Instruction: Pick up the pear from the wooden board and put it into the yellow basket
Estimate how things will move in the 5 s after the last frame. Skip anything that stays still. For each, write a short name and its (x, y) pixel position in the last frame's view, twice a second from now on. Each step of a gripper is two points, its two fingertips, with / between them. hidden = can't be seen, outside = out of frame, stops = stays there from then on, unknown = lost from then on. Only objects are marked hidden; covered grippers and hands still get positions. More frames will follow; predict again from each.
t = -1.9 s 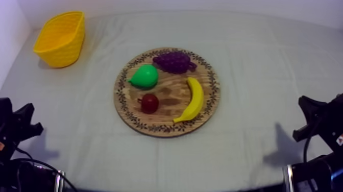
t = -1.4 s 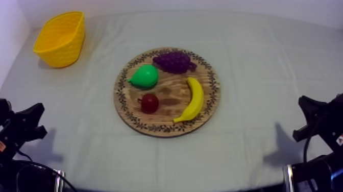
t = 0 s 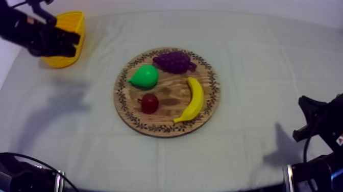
green pear: (145, 77) (145, 77) (145, 77) (145, 77) (145, 77) (145, 77) (145, 77) (145, 77) (146, 76) (146, 68) (139, 40)
robot's left gripper: (73, 58)/(73, 58) (108, 40)/(108, 40) (119, 50)/(119, 50) (128, 48)/(128, 49) (122, 44)/(128, 61) (117, 45)/(128, 73) (129, 59)/(139, 85) (134, 66)/(145, 89) (138, 74)/(147, 91) (139, 75)/(148, 90) (134, 47)/(144, 63)

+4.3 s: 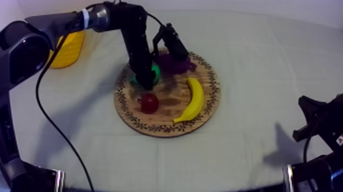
green pear: (147, 75) (146, 57) (129, 14) (79, 1) (45, 10) (40, 23) (54, 32) (64, 37) (67, 39) stops
robot's left gripper: (140, 76)/(149, 90) (138, 62)/(148, 78) (120, 24)/(133, 41) (78, 3)/(93, 12) (32, 15)/(48, 15) (33, 30)/(49, 28) (47, 42)/(66, 40) (42, 39)/(64, 38) (35, 22)/(58, 21) (27, 13)/(42, 12) (14, 31)/(25, 32)

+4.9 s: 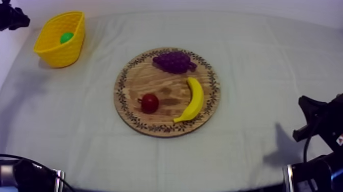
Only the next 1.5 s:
robot's left gripper: (17, 26)/(28, 26) (11, 60)/(19, 61) (25, 95)/(25, 95) (28, 106)/(28, 106)

